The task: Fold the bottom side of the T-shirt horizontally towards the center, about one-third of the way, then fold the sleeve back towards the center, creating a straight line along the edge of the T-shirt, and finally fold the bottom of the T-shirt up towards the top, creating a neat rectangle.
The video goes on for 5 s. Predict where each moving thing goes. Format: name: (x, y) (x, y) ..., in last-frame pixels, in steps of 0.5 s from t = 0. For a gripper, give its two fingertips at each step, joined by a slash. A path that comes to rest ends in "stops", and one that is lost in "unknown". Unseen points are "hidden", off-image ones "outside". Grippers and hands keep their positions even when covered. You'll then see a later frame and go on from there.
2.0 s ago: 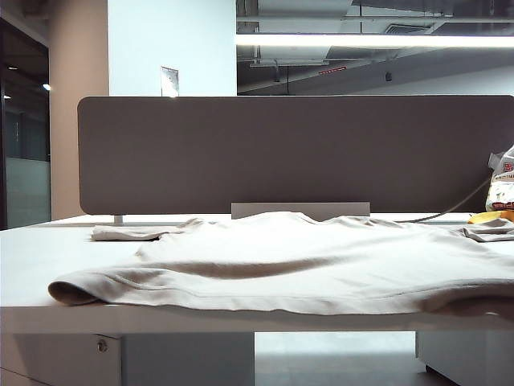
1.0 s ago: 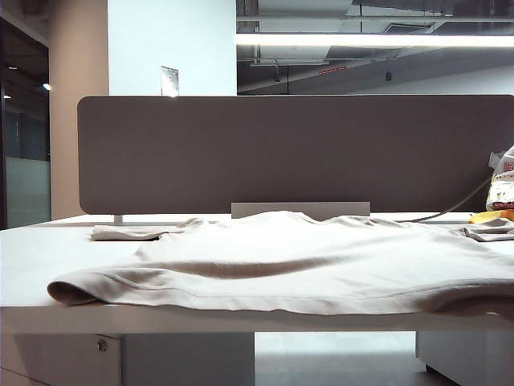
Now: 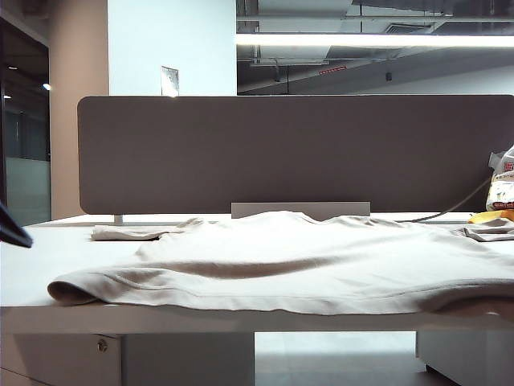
light beige T-shirt: (313, 262) (313, 262) (313, 262) (313, 262) (313, 262) (313, 262) (316, 262) (317, 251) (318, 241) (318, 236) (316, 234)
robot's left gripper: outside/(23, 239) (14, 268)/(59, 228) (24, 295)/(71, 255) (39, 299)/(85, 260) (52, 301)/(97, 261) (71, 299)/(92, 282) (88, 281)/(90, 279) (126, 205)/(128, 203) (147, 190)/(149, 189) (166, 188)/(168, 187) (160, 197)/(162, 196)
robot's right gripper: outside outside outside outside outside outside outside outside outside (501, 189)/(504, 193) (466, 181)/(469, 184)

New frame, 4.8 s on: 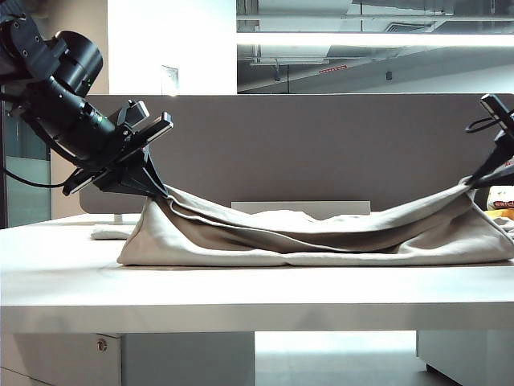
light beige T-shirt: (316, 234) (316, 233) (316, 233) (316, 236) (316, 239) (316, 239) (316, 239) (316, 239) (316, 239) (316, 243) (315, 252)
robot's left gripper: (164, 194)/(166, 193) (163, 205)/(165, 204) (167, 212)/(169, 212) (151, 210)/(177, 197) (123, 248)/(169, 224) (131, 255)/(178, 230) (136, 256)/(175, 235) (139, 256)/(168, 241) (150, 251)/(155, 248) (139, 264)/(141, 263) (103, 266)/(105, 265)
robot's right gripper: (467, 183)/(470, 187) (471, 196)/(474, 199) (467, 193)/(470, 196) (453, 177)/(491, 216) (469, 202)/(508, 236) (490, 222)/outside (479, 231)/outside (486, 239)/outside (494, 256)/(502, 260) (506, 263)/(510, 266) outside

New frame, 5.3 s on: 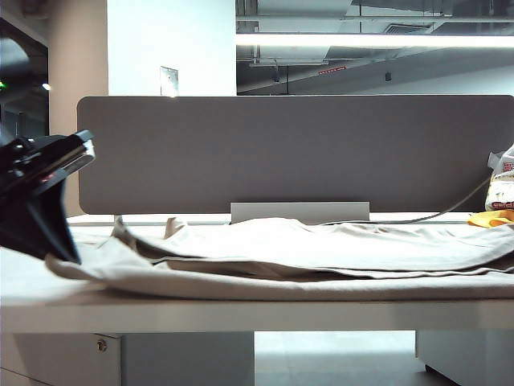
light beige T-shirt: (313, 259) (307, 273) (305, 280) (305, 280) (305, 280) (305, 280) (305, 280) (305, 280) (305, 280) (304, 278) (300, 275)
robot's left gripper: (73, 266)/(76, 265) (31, 309)/(34, 308) (4, 311)/(60, 288) (36, 204)/(86, 188) (29, 219)/(76, 205) (21, 240)/(71, 227) (9, 246)/(58, 238) (15, 253)/(62, 245) (52, 251)/(54, 251) (113, 230)/(115, 229) (194, 218)/(196, 217)
robot's right gripper: outside outside outside outside (512, 193)/outside outside outside outside outside outside (413, 191)/(416, 193)

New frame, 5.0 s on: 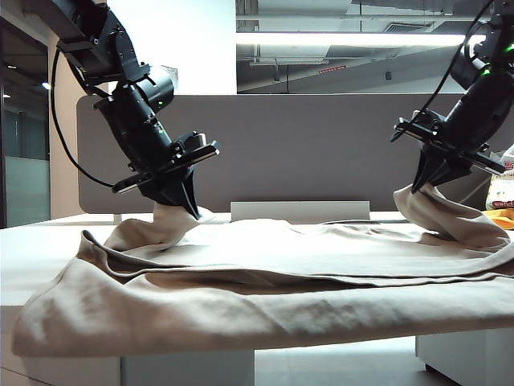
robot's left gripper: (194, 218)/(196, 217) (208, 212)/(210, 212) (200, 200)/(239, 175) (195, 191)/(233, 167) (163, 182)/(195, 167) (103, 213)/(144, 193) (30, 273)/(87, 242) (3, 318)/(74, 280) (11, 307)/(83, 272) (34, 321)/(66, 305) (56, 308)/(58, 307)
robot's right gripper: (413, 191)/(416, 193) (382, 195)/(385, 197) (349, 175)/(394, 202) (363, 179)/(400, 194) (399, 196)/(422, 204) (483, 206)/outside outside outside outside outside outside

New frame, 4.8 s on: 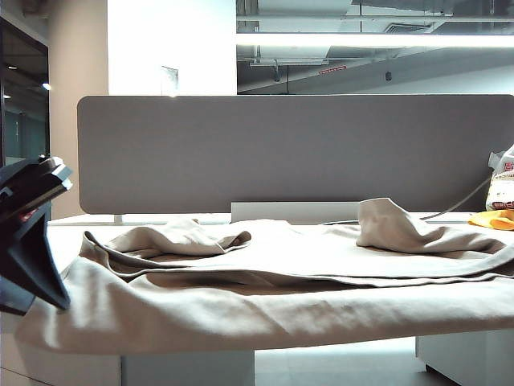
light beige T-shirt: (300, 277) (303, 274) (308, 249) (306, 227) (305, 220) (305, 225) (307, 226) (306, 233) (305, 237) stops
robot's left gripper: (45, 313)/(65, 303) (66, 297)/(69, 296) (106, 186)/(108, 185) (111, 156)/(113, 155) (142, 167)/(144, 167) (153, 193)/(155, 193) (155, 196)/(157, 196) (128, 188)/(171, 182) (165, 214)/(167, 213) (119, 179)/(121, 178) (197, 200)/(199, 199)
robot's right gripper: outside outside outside (481, 136)/(485, 138) (453, 154)/(456, 155) (438, 177)/(441, 178) (435, 182)/(437, 184) (420, 164)/(442, 175) (412, 198)/(414, 200) (449, 162)/(452, 163) (367, 196)/(369, 197)

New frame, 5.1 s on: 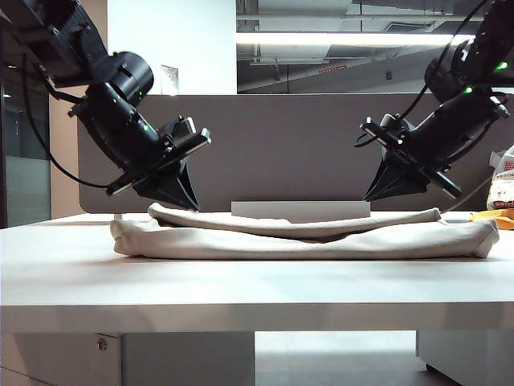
robot's left gripper: (198, 206)/(199, 206) (208, 228)/(210, 228) (212, 223)/(213, 222) (207, 181)/(208, 180) (219, 204)/(220, 204) (223, 206)/(224, 206) (223, 208)/(224, 207) (207, 211)/(208, 210) (181, 184)/(182, 183) (159, 149)/(160, 149) (110, 135)/(112, 135)
robot's right gripper: (363, 198)/(365, 199) (361, 222)/(363, 223) (360, 221)/(362, 222) (343, 209)/(345, 211) (309, 215)/(311, 216) (316, 237)/(318, 238) (329, 223)/(331, 224) (356, 234)/(359, 235) (363, 181)/(365, 182) (379, 169)/(381, 170) (406, 151)/(409, 152)

